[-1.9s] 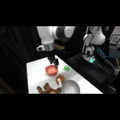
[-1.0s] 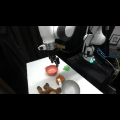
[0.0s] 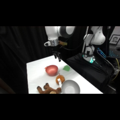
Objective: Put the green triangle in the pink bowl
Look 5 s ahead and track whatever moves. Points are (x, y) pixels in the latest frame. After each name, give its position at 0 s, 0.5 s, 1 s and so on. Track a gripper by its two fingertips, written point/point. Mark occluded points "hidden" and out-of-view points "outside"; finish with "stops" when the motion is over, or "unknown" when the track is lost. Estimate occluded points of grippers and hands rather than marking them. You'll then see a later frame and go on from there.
gripper: (56, 58)/(60, 61) (57, 57)/(61, 60) (59, 58)/(63, 60) (61, 59)/(64, 62) (62, 60)/(65, 63) (63, 62)/(66, 65) (65, 64)/(67, 67) (65, 65)/(67, 68) (65, 67)/(67, 69) (66, 68)/(66, 69) (66, 67)/(66, 68)

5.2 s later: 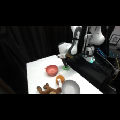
green triangular block: (66, 67) (64, 64) (63, 61) (61, 59) (58, 57) (54, 58) (51, 60) (50, 62) (50, 65) (51, 67) (51, 69)
gripper: (65, 67)/(66, 67) (64, 64)/(64, 64) (62, 61)/(63, 61) (61, 58)/(61, 59) (58, 57)/(58, 57) (54, 58)/(54, 58) (50, 59)/(51, 60) (50, 62)/(50, 62) (50, 64)/(50, 65) (51, 67)/(51, 67) (51, 68)/(52, 69)

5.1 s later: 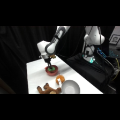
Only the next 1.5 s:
gripper: (51, 68)/(51, 69) (50, 68)/(51, 70) (49, 67)/(50, 70) (49, 64)/(50, 68)

